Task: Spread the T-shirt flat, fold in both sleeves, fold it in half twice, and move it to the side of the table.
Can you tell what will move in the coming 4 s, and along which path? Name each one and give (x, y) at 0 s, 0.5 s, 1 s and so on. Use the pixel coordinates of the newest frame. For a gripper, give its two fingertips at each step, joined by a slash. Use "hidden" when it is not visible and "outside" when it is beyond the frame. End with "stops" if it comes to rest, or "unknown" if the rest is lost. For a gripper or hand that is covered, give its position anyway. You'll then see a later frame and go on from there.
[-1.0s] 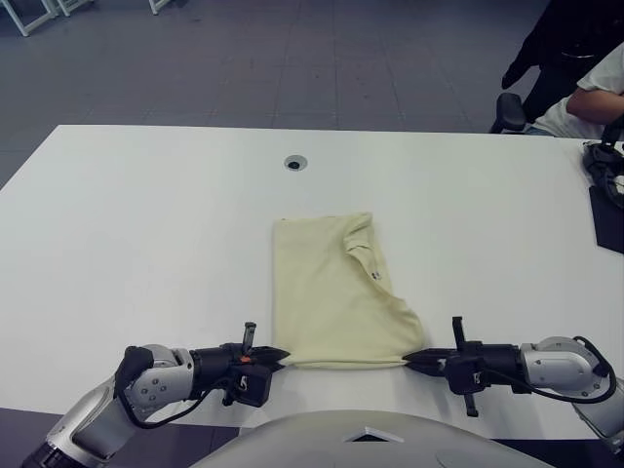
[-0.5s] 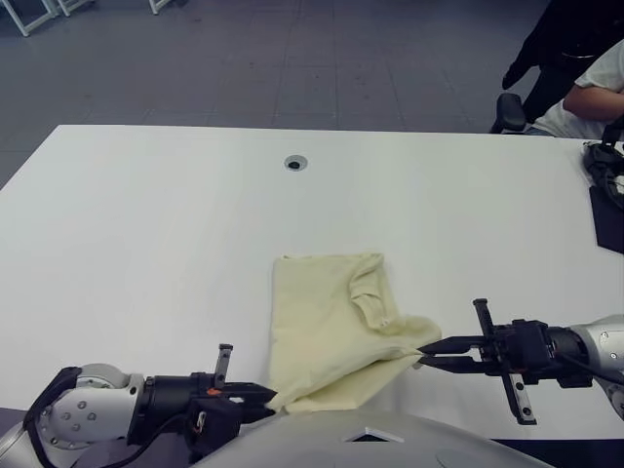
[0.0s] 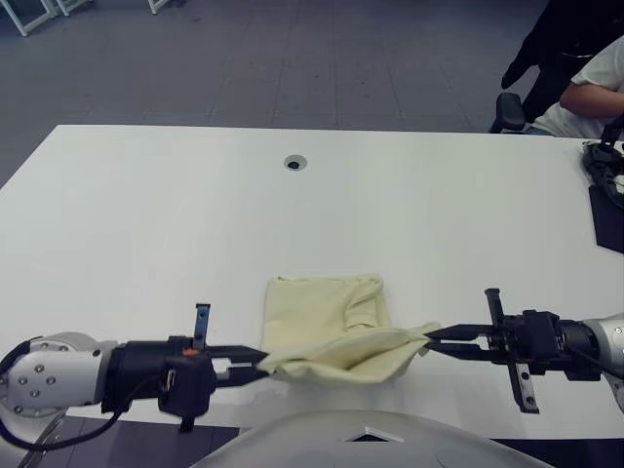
pale yellow T-shirt: (336, 331) (330, 305) (326, 289) (326, 289) (365, 283) (465, 268) (525, 260) stops
left gripper: (270, 355)/(270, 372) (275, 278)/(276, 291) (267, 215)/(277, 231) (218, 172)/(259, 189) (169, 147)/(236, 156) (164, 150)/(234, 160) (185, 141)/(255, 154) (217, 138)/(283, 151) (211, 158)/(273, 164)
right gripper: (423, 334)/(424, 345) (405, 284)/(404, 293) (407, 238)/(400, 252) (376, 216)/(362, 250) (354, 217)/(333, 258) (494, 212)/(448, 236) (551, 177)/(484, 190) (503, 142)/(432, 149) (490, 163)/(427, 164)

